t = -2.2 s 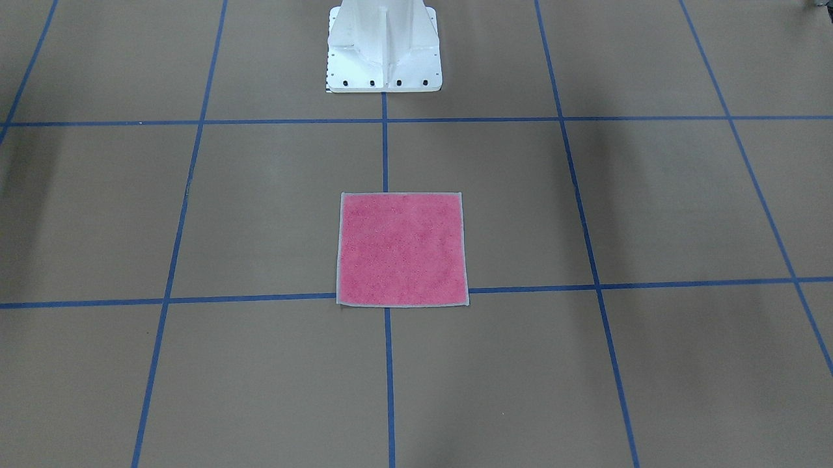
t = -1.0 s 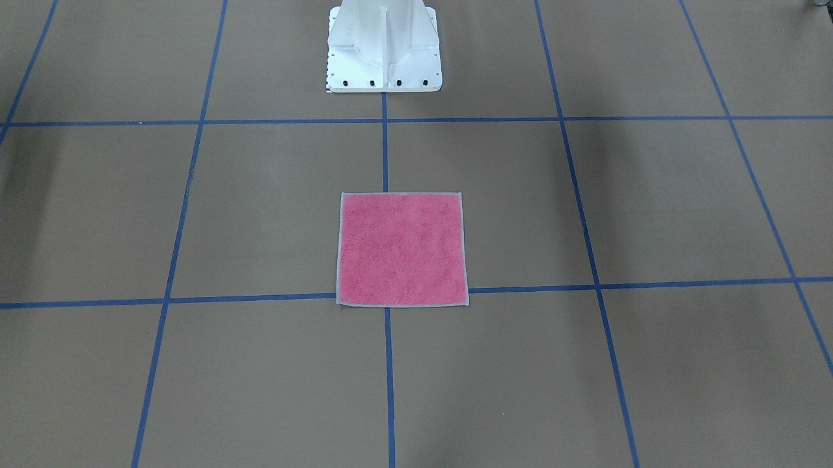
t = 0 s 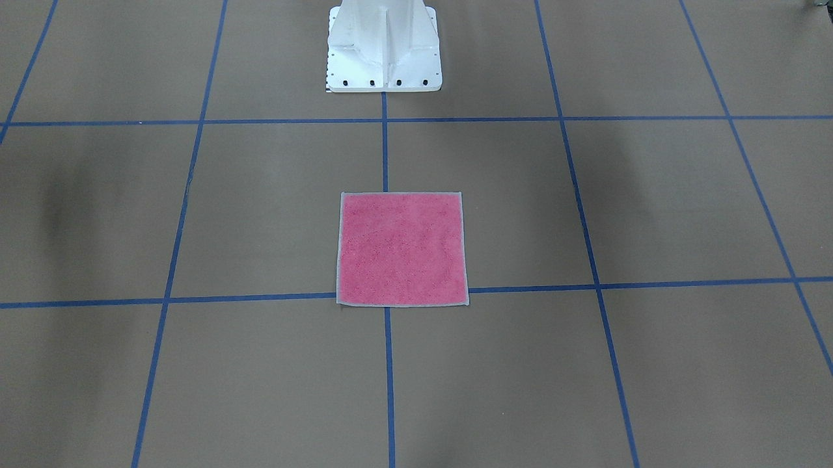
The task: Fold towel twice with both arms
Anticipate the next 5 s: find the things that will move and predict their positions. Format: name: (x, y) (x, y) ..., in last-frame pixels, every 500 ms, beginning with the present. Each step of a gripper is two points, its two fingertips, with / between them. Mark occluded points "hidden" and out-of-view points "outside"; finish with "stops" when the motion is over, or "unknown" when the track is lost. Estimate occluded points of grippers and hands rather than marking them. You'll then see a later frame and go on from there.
robot's left gripper: outside (798, 240)/(745, 230) (688, 235)/(648, 233) (598, 217)/(563, 215) (547, 214)/(512, 213) stops
robot's right gripper: outside (90, 250)/(33, 266) (192, 231)/(146, 240) (284, 205)/(243, 212) (338, 191)/(298, 198) (361, 198)/(323, 204) (365, 200)/(329, 206) (367, 198)/(336, 203) stops

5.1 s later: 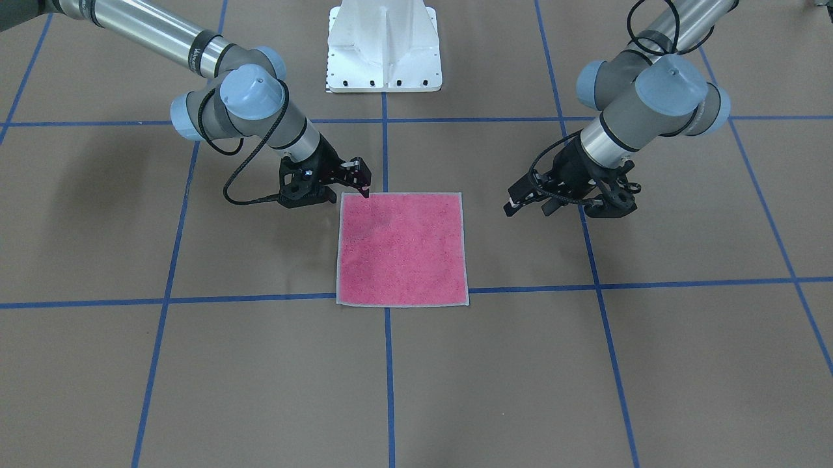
robot's right gripper: (368, 198)/(338, 203) (367, 199)/(340, 204) (365, 199)/(347, 202) (357, 201)/(356, 201) (363, 199)/(349, 202) (368, 198)/(342, 202) (368, 198)/(341, 203) (367, 198)/(341, 203) (366, 199)/(341, 204) (365, 201)/(343, 204) (364, 200)/(348, 203)

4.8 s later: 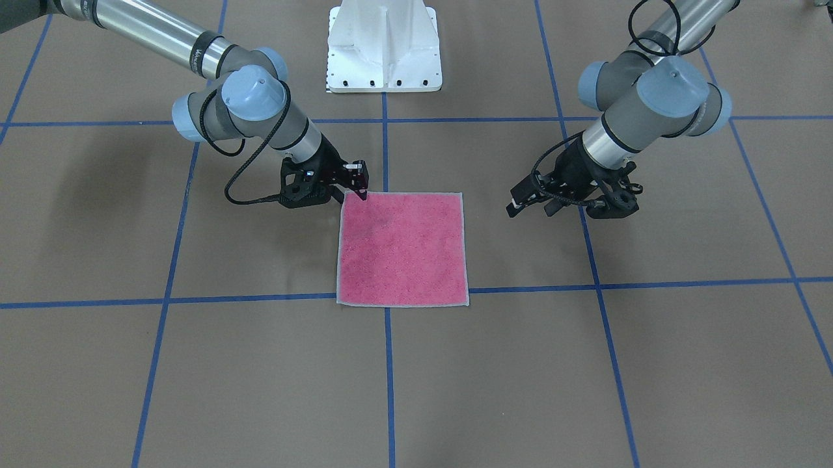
robot's left gripper: (544, 214)/(509, 214) (545, 214)/(510, 214) (543, 213)/(509, 214) (522, 208)/(488, 211) (484, 197)/(450, 199) (475, 196)/(441, 198) (471, 200)/(438, 204) (471, 202)/(439, 205) (468, 201)/(438, 204) stops
robot's right gripper: (366, 200)/(345, 203) (358, 201)/(355, 202) (363, 200)/(362, 200) (368, 200)/(367, 200) (368, 203)/(367, 203) stops

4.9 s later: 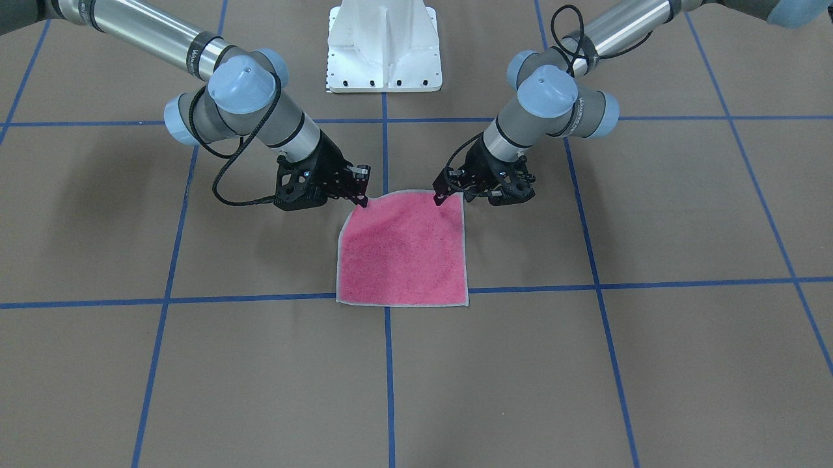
robot's left gripper: (464, 200)/(436, 203) (462, 199)/(436, 202) (451, 200)/(440, 201) (442, 198)/(441, 198) (432, 184)/(431, 184) (431, 177)/(430, 177) (441, 190)/(440, 190) (440, 213)/(440, 213) (451, 229)/(450, 229) (455, 237)/(454, 238) (448, 248)/(448, 248)
robot's right gripper: (366, 207)/(365, 207) (366, 207)/(365, 207) (366, 207)/(365, 207) (365, 207)/(364, 207) (364, 199)/(364, 199) (364, 196)/(363, 196) (359, 205)/(359, 205) (362, 228)/(361, 228) (359, 249)/(358, 249) (354, 260)/(353, 260) (353, 262)/(352, 262)

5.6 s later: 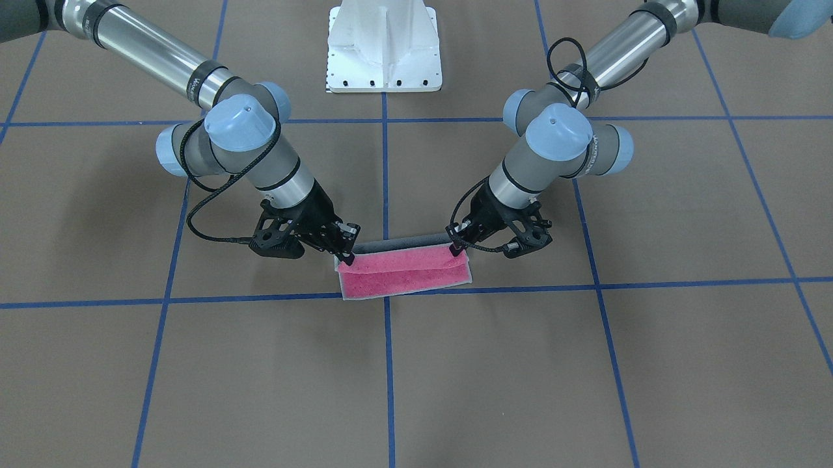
robot's left gripper: (454, 253)/(453, 253) (455, 254)/(455, 254) (456, 254)/(456, 254) (458, 253)/(453, 255) (471, 245)/(439, 255) (464, 244)/(430, 255) (450, 245)/(416, 256) (430, 249)/(395, 261) (419, 261)/(383, 274) (417, 271)/(380, 285) (415, 286)/(378, 301)
robot's right gripper: (351, 265)/(350, 265) (354, 266)/(353, 266) (352, 269)/(351, 269) (360, 271)/(345, 269) (367, 271)/(327, 267) (352, 279)/(312, 275) (325, 290)/(284, 286) (303, 298)/(261, 294) (292, 301)/(250, 297) stops

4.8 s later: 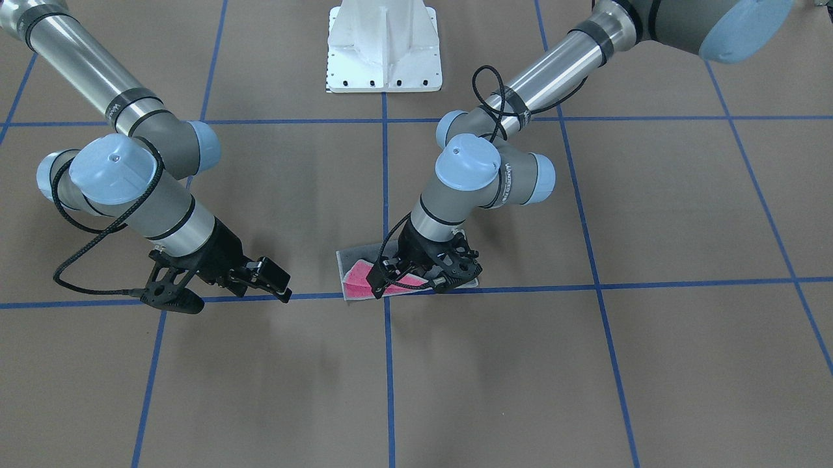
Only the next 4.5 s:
robot's left gripper: (414, 280)/(377, 294) (414, 295)/(377, 311) (406, 301)/(368, 317) (391, 301)/(352, 317) (386, 310)/(346, 326) (425, 331)/(382, 350) (502, 323)/(461, 340) (524, 316)/(485, 332) stops
robot's right gripper: (288, 301)/(246, 296) (288, 300)/(246, 295) (283, 300)/(241, 296) (278, 302)/(236, 297) (279, 300)/(237, 295) (302, 288)/(260, 284) (353, 269)/(310, 266) (365, 260)/(323, 257) (360, 262)/(322, 258) (352, 264)/(329, 262)

